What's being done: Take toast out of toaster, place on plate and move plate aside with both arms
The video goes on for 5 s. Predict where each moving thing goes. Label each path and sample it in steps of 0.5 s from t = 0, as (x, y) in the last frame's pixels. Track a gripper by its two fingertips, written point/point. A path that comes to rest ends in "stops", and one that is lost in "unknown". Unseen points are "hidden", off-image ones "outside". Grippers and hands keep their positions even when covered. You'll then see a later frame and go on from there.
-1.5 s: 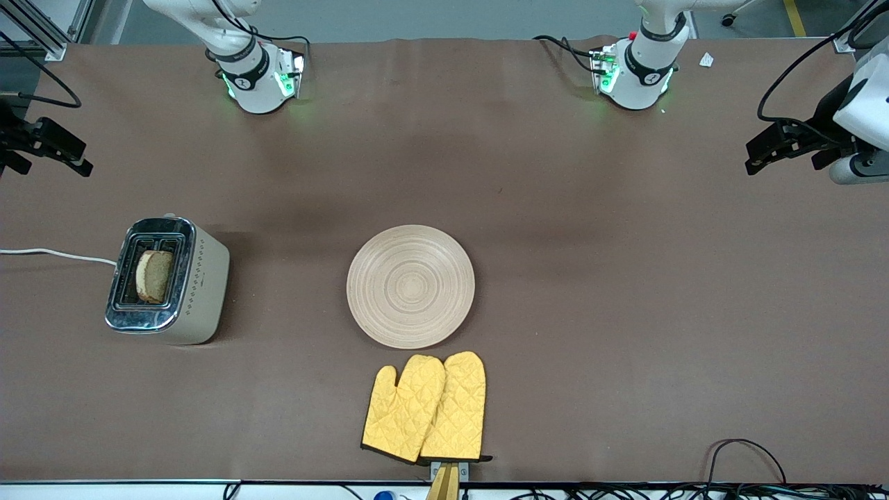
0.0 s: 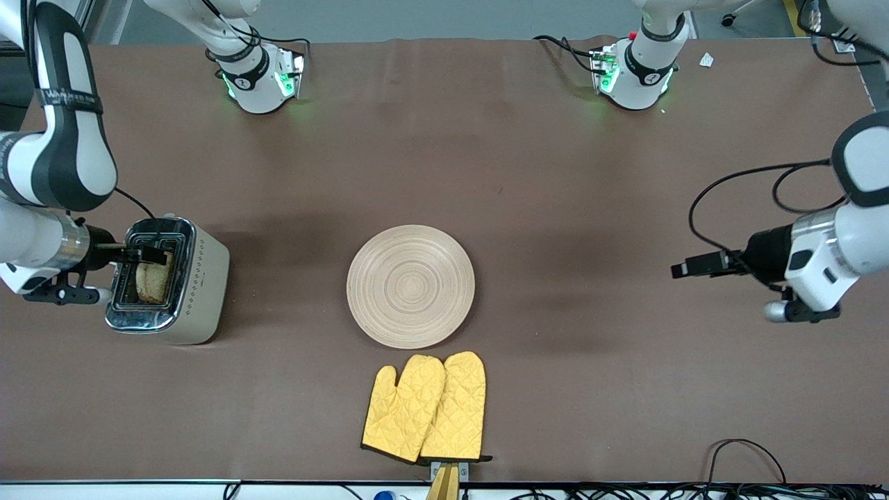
slice of toast: (154, 278) (141, 270) (136, 262) (214, 258) (329, 270) (374, 278) (394, 285) (412, 290) (421, 296) (423, 303) (463, 343)
round wooden plate: (410, 286) (410, 286) (410, 286) (410, 286) (410, 286) (410, 286) (410, 286) (410, 286) (410, 289) (411, 295) (449, 336)
robot's left gripper: (673, 272)/(707, 272) (620, 299)/(644, 301) (585, 313)/(594, 314) (537, 320)/(544, 323) (506, 318)/(512, 321) (495, 315)/(502, 319) (481, 307)/(487, 311) (474, 299)/(480, 303) (464, 292)/(469, 295) (465, 295)/(466, 296) (492, 325)/(493, 325)
robot's right gripper: (123, 257)/(162, 259) (144, 268)/(150, 268) (102, 242)/(107, 242) (196, 240)/(200, 239) (320, 252)/(325, 252) (368, 257)/(379, 260) (339, 268)/(378, 284) (240, 279)/(285, 297) (106, 265)/(158, 277) (44, 215)/(97, 224) (28, 180)/(83, 186)

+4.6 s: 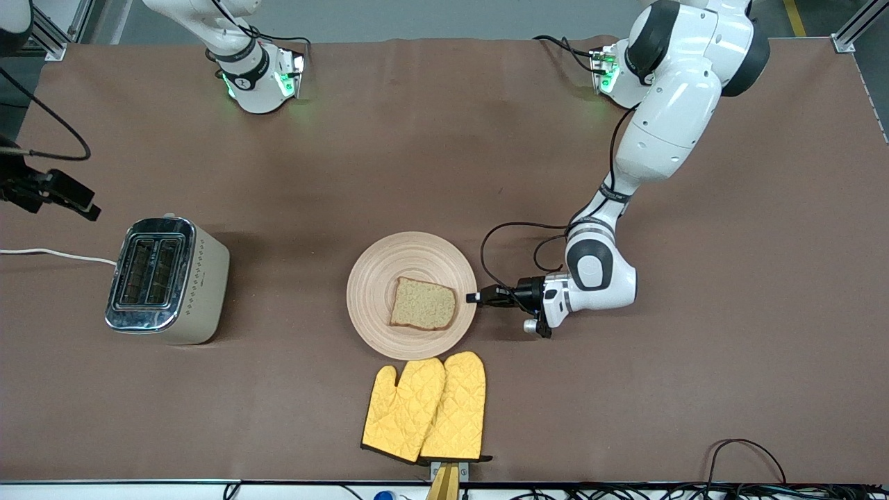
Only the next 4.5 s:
slice of toast: (424, 304) (472, 352) (575, 383) (644, 367) (647, 353) stops
round wooden plate: (411, 296) (457, 344) (561, 378) (631, 361) (635, 346) stops
robot's left gripper: (466, 298)/(467, 298) (506, 334)/(507, 334) (624, 362)/(625, 362) (689, 346)/(689, 346) (689, 332)/(690, 332) (721, 335)/(733, 337) (761, 328)/(788, 327) (770, 267)/(822, 266) (770, 194)/(832, 194) (734, 155)/(795, 157)
robot's right gripper: (40, 209)/(94, 216) (23, 173)/(80, 179) (15, 168)/(74, 173) (14, 168)/(73, 173) (15, 168)/(74, 173) (15, 167)/(74, 173) (17, 166)/(75, 171) (20, 165)/(79, 169) (29, 169)/(87, 173) (20, 167)/(79, 172)

